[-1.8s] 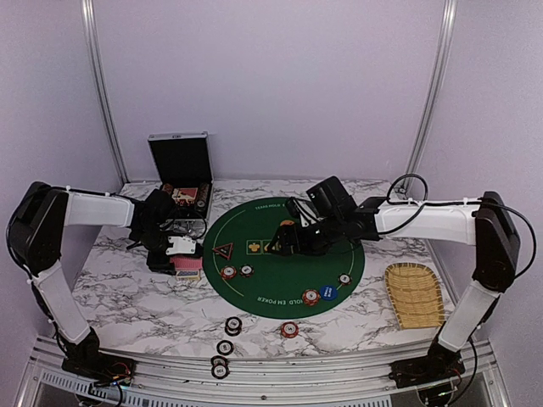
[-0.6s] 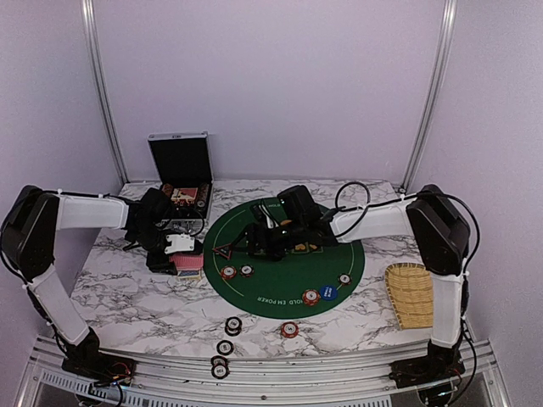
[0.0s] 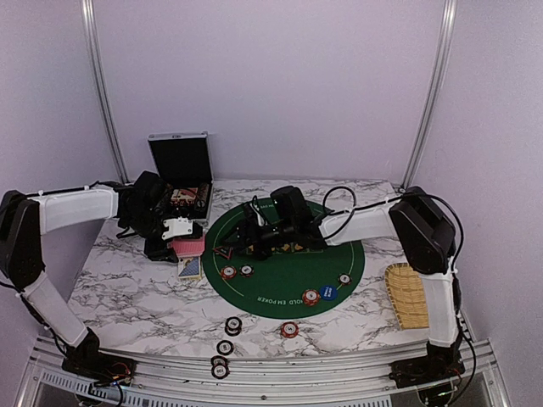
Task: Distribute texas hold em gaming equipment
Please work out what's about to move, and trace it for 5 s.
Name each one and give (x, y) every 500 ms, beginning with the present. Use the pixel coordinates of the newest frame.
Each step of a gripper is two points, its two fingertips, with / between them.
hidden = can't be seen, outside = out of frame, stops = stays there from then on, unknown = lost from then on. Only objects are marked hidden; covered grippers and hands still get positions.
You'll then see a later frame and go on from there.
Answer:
red-backed card deck: (187, 247) (190, 246) (194, 245) (197, 245) (199, 245) (199, 247) stops
red-backed playing card: (187, 245) (190, 244) (194, 244) (197, 244) (199, 244) (199, 246) (200, 247) (201, 247) (202, 247) (205, 249) (210, 249)
robot's left gripper: (177, 241)/(177, 261) (181, 240)/(181, 260) (185, 239)/(184, 260) (188, 236)/(187, 260) (198, 229)/(196, 261) (200, 233)/(198, 264) (200, 238)/(199, 264) (200, 240)/(199, 261) (199, 241)/(198, 262) (196, 244)/(195, 265) (195, 244)/(194, 265)
robot's right gripper: (220, 244)/(234, 254) (202, 238)/(213, 251) (198, 240)/(206, 251) (198, 242)/(200, 244) (199, 244)/(201, 247) (200, 248)/(202, 251) (200, 247)/(202, 249) (200, 246)/(204, 253) (197, 242)/(204, 251) (201, 247)/(206, 253) (209, 246)/(213, 251)

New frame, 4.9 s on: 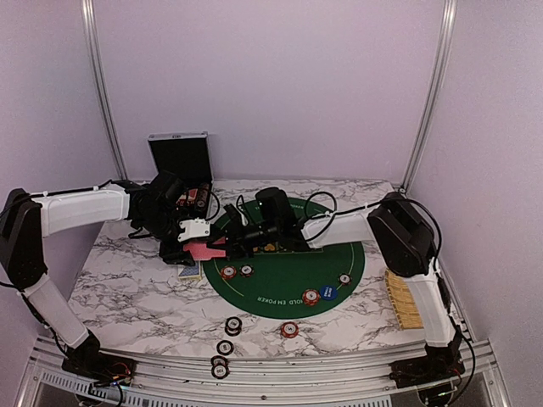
red-backed playing card: (210, 249) (210, 251) (210, 251) (216, 247) (231, 235) (231, 235) (225, 241) stops
robot's left gripper: (195, 244)/(194, 265) (194, 245)/(193, 266) (192, 245)/(192, 265) (191, 244)/(191, 265) (186, 243)/(187, 263) (184, 245)/(185, 265) (183, 246)/(184, 266) (183, 247)/(184, 266) (186, 243)/(188, 263) (189, 242)/(191, 261) (193, 241)/(195, 260)
robot's right gripper: (209, 246)/(213, 250) (213, 247)/(220, 254) (218, 249)/(222, 253) (223, 245)/(223, 245) (247, 234)/(247, 234) (236, 230)/(236, 230) (234, 240)/(240, 244) (239, 234)/(257, 242) (213, 227)/(228, 240) (208, 232)/(220, 247) (200, 236)/(211, 251)

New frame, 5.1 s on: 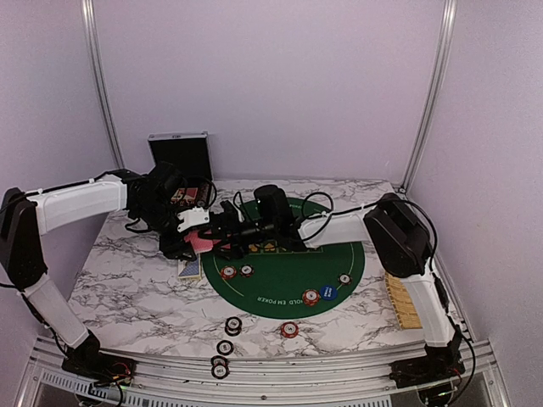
red-backed playing card: (198, 242) (201, 242) (208, 243) (211, 243) (214, 243) (222, 235) (261, 208) (282, 209) (286, 216) stops
robot's right gripper: (199, 236)/(211, 251) (196, 241)/(206, 255) (206, 241)/(214, 251) (212, 240)/(216, 245) (218, 238)/(220, 242) (227, 235)/(227, 235) (267, 210)/(267, 210) (289, 207)/(289, 207) (292, 212)/(301, 216) (287, 187)/(305, 197) (246, 230)/(259, 243)

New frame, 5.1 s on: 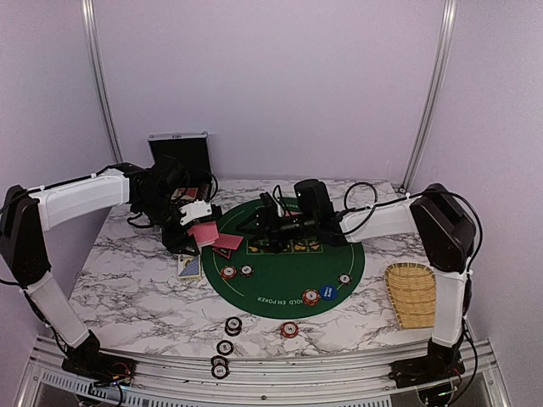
red-backed card deck: (204, 234) (204, 235) (204, 237) (207, 241) (206, 242) (205, 246) stops
red-backed playing card: (204, 232) (204, 233) (205, 235) (208, 240) (208, 242) (214, 245) (218, 246) (221, 244) (224, 244) (243, 246) (280, 269)
robot's right gripper: (236, 230)/(248, 244) (222, 235)/(232, 250) (211, 235)/(220, 249) (202, 239)/(213, 254) (202, 241)/(210, 252) (210, 244)/(217, 253) (216, 243)/(221, 251) (220, 243)/(224, 248) (224, 242)/(225, 244) (237, 243)/(237, 244) (280, 263)/(280, 263)

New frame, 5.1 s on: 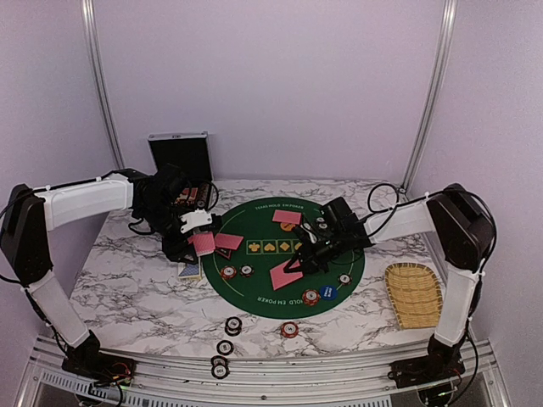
red-backed playing card: (286, 273) (300, 279) stops
red-backed playing card: (201, 242) (201, 242) (201, 242) (201, 242) (202, 239) (204, 236) (205, 234) (207, 234) (216, 241) stops
robot's right gripper: (285, 270)/(285, 270) (301, 276)/(301, 277) (306, 271)/(318, 272) (271, 238)/(290, 245) (223, 235)/(237, 248) (209, 238)/(222, 253) (200, 240)/(211, 255) (201, 242)/(212, 256) (216, 239)/(224, 255) (211, 235)/(219, 252) (204, 236)/(212, 253)

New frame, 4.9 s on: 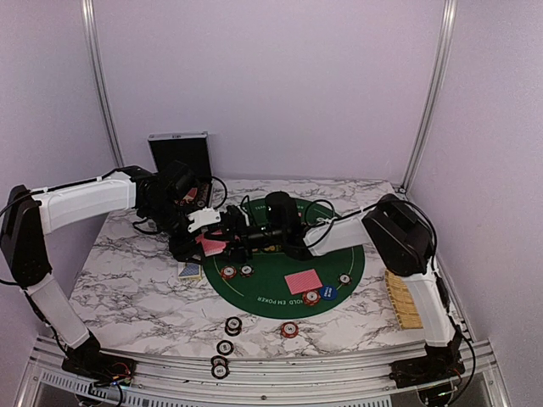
red-backed playing card: (213, 242) (213, 243) (218, 243) (220, 243) (221, 242) (222, 242) (232, 236) (243, 220) (226, 234) (224, 247) (224, 247)
robot's right gripper: (206, 237)/(214, 254) (202, 237)/(209, 253) (211, 238)/(217, 250) (219, 236)/(225, 246) (226, 232)/(230, 239) (230, 236)/(232, 240) (241, 233)/(241, 233) (252, 217)/(252, 217) (232, 231)/(233, 232) (235, 233)/(243, 239) (240, 214)/(252, 226)

